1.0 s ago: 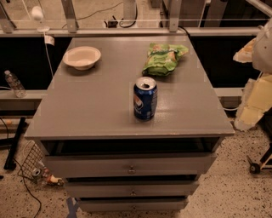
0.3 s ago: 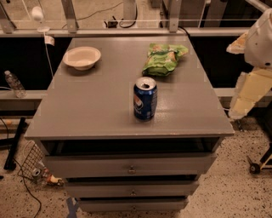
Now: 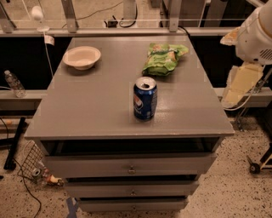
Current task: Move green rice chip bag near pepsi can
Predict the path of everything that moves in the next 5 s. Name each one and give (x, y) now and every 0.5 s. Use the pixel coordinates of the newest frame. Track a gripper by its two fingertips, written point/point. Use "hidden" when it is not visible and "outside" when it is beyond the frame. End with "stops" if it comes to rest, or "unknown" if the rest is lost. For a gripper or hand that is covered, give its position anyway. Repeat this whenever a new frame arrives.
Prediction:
green rice chip bag: (163, 59) (163, 59) (163, 59) (163, 59) (163, 59) (163, 59) (163, 59) (162, 58) (159, 56) (163, 58) (172, 62)
robot gripper: (221, 42)/(225, 106) (213, 40)/(216, 100) (199, 35)/(204, 93) (183, 30)/(192, 86) (168, 30)/(180, 83) (155, 31)/(170, 81) (152, 40)/(166, 80) (154, 48)/(164, 77) (158, 54)/(162, 72) (163, 54)/(167, 62) (172, 51)/(175, 58)

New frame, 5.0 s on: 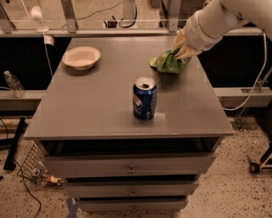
green rice chip bag: (172, 62) (179, 70) (184, 77) (184, 87) (180, 91) (177, 93) (176, 93) (176, 93) (176, 91) stops
robot gripper: (172, 51)/(175, 58) (181, 57)/(183, 66) (187, 65)/(191, 73) (190, 77)/(193, 87) (184, 91)/(187, 100) (178, 99)/(182, 108) (176, 101)/(180, 110) (175, 100)/(180, 113) (171, 96)/(179, 120) (175, 76)/(195, 133) (190, 72)/(211, 137)

